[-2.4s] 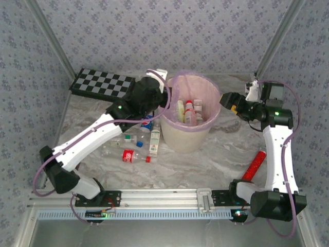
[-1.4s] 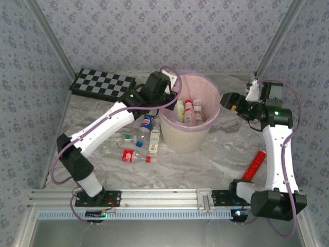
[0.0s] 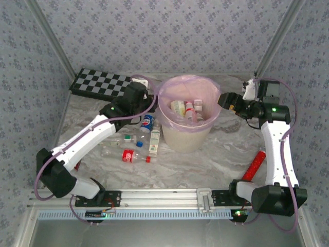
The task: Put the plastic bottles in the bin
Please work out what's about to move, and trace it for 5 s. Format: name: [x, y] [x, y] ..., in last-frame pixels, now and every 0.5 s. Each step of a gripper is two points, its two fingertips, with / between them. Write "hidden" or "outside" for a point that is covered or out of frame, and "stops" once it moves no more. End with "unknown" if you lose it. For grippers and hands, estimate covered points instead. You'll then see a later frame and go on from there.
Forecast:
cream bin with purple liner: [188, 112] [189, 112] [191, 111] [198, 111] [207, 113] stops
white-capped bottle with red and white label: hidden hidden hidden hidden [171, 103] [171, 103] [172, 104] [172, 104] [172, 102] [172, 100] [172, 96]
robot's left gripper: [149, 98]/[156, 99] [144, 80]/[156, 82] [163, 85]/[172, 87] [178, 86]/[185, 87] [181, 83]/[197, 91] [160, 70]/[173, 70] [168, 92]/[180, 93] [169, 101]/[182, 102] [172, 103]/[180, 103] [158, 73]/[167, 73] [143, 81]/[151, 82]
robot's right gripper: [219, 101]/[230, 107] [220, 90]/[233, 95] [217, 89]/[226, 92] [229, 92]/[234, 94] [240, 98]/[242, 99] [240, 98]/[242, 99] [241, 100]/[243, 101] [240, 100]/[242, 101] [239, 99]/[243, 101] [238, 85]/[254, 93] [207, 76]/[223, 79]

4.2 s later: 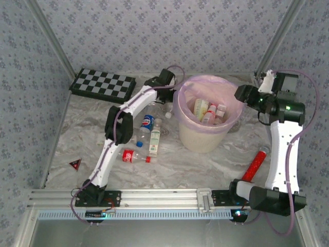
white-capped bottle with red and white label: [172, 102] [172, 98] [171, 95] [173, 92] [189, 84] [208, 84] [204, 112] [204, 114] [203, 114] stops
robot's left gripper: [171, 99]/[178, 99] [146, 64]/[155, 64] [156, 88]/[164, 91] [167, 94]/[174, 98] [165, 91]/[177, 98] [134, 97]/[148, 98] [119, 115]/[134, 112] [118, 116]/[133, 114] [111, 123]/[127, 118] [131, 130]/[146, 128] [149, 142]/[165, 145]
robot's right gripper: [238, 92]/[248, 98] [235, 83]/[251, 91] [186, 75]/[202, 75] [178, 76]/[188, 75] [197, 63]/[205, 64] [223, 66]/[233, 65] [200, 95]/[208, 92] [195, 100]/[202, 97] [198, 101]/[215, 96] [209, 92]/[229, 90] [213, 92]/[235, 91]

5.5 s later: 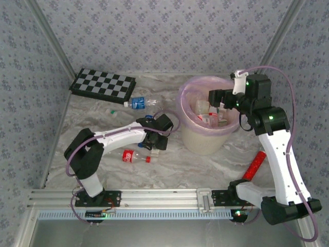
bottle with white and green label: [156, 138] [155, 125] [148, 105] [156, 101] [185, 86] [210, 77] [214, 95] [218, 113] stops
Pepsi bottle: [147, 124] [151, 125] [155, 125] [157, 126] [157, 126] [157, 125] [155, 125] [153, 125] stops
robot's left gripper: [150, 143]/[162, 146] [149, 132]/[158, 133] [143, 116]/[150, 117] [150, 113]/[157, 115] [146, 110]/[159, 113] [142, 120]/[159, 122] [145, 125]/[161, 128] [146, 126]/[162, 129] [146, 126]/[161, 129] [142, 126]/[158, 129] [139, 130]/[155, 132]
robot's right gripper: [212, 93]/[233, 91] [209, 88]/[228, 86] [164, 84]/[179, 78] [150, 87]/[160, 84] [156, 78]/[162, 77] [221, 57]/[229, 55] [216, 83]/[224, 81] [212, 102]/[219, 100] [208, 105]/[220, 103] [217, 95]/[239, 94] [221, 96]/[243, 95]

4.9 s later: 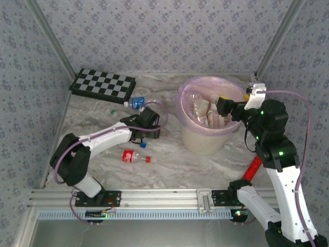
Pepsi bottle: [151, 124] [152, 125] [154, 115] [155, 113] [157, 107] [160, 101] [198, 89] [212, 97] [206, 111] [205, 114] [204, 113]
robot's left gripper: [139, 128]/[155, 131] [142, 135]/[155, 138] [147, 128]/[157, 130] [148, 126]/[158, 128] [150, 119]/[158, 121] [146, 117]/[162, 122] [122, 128]/[139, 123] [115, 134]/[130, 126] [115, 135]/[130, 127] [111, 136]/[126, 128] [105, 141]/[121, 131]
robot's right gripper: [221, 96]/[243, 95] [218, 99]/[239, 99] [207, 95]/[227, 93] [163, 85]/[179, 79] [145, 90]/[160, 85] [150, 87]/[160, 83] [213, 59]/[229, 55] [201, 84]/[214, 80] [198, 103]/[209, 100] [197, 98]/[217, 94] [203, 93]/[212, 92]

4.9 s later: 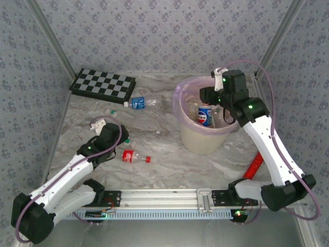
water bottle with blue label: [143, 103] [143, 103] [143, 103] [143, 103] [144, 104] [146, 105] [145, 102] [137, 99] [146, 103] [150, 103] [150, 103]
robot's left gripper: [106, 139]/[121, 130] [106, 144]/[122, 135] [110, 138]/[125, 127] [135, 100]/[152, 101] [134, 93]/[147, 102] [140, 104]/[149, 111] [141, 102]/[147, 106] [129, 105]/[138, 107] [141, 108]/[148, 111] [145, 108]/[153, 111] [145, 108]/[153, 111]
robot's right gripper: [203, 91]/[215, 89] [202, 95]/[211, 94] [204, 96]/[220, 95] [209, 99]/[226, 99] [211, 101]/[228, 101] [213, 102]/[231, 101] [214, 100]/[232, 99] [181, 88]/[198, 82] [146, 86]/[162, 78] [150, 86]/[158, 82] [146, 89]/[160, 82]

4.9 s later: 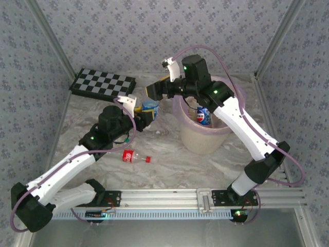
cream bin with purple liner: [207, 113] [207, 113] [207, 113] [207, 113] [207, 113] [205, 115] [203, 119] stops
white-capped bottle with red and white label: [194, 112] [194, 112] [194, 112] [194, 112] [194, 112] [192, 118] [190, 122] stops
bottle with white and green label: [215, 117] [215, 117] [215, 117] [215, 117] [215, 118] [214, 124] [213, 127] [213, 127] [209, 126] stops
Pepsi bottle: [204, 114] [204, 114] [204, 114] [204, 114] [205, 113] [206, 118] [206, 126] [206, 127] [211, 128] stops
water bottle with blue label: [151, 103] [150, 102] [197, 82] [234, 79] [221, 87] [209, 99] [204, 105] stops
robot's left gripper: [145, 108]/[153, 111] [144, 108]/[153, 111] [138, 107]/[152, 111] [144, 108]/[159, 111] [141, 111]/[156, 112] [141, 112]/[157, 113] [141, 113]/[157, 113] [139, 113]/[155, 114] [137, 113]/[153, 113] [136, 112]/[151, 113] [116, 117]/[132, 112]
robot's right gripper: [146, 89]/[160, 82] [149, 88]/[157, 84] [181, 68]/[191, 64] [236, 66]/[250, 65] [220, 78]/[230, 77] [211, 89]/[219, 90] [204, 95]/[223, 94] [212, 91]/[221, 90] [208, 99]/[217, 99] [211, 103]/[220, 102] [207, 120]/[213, 119]

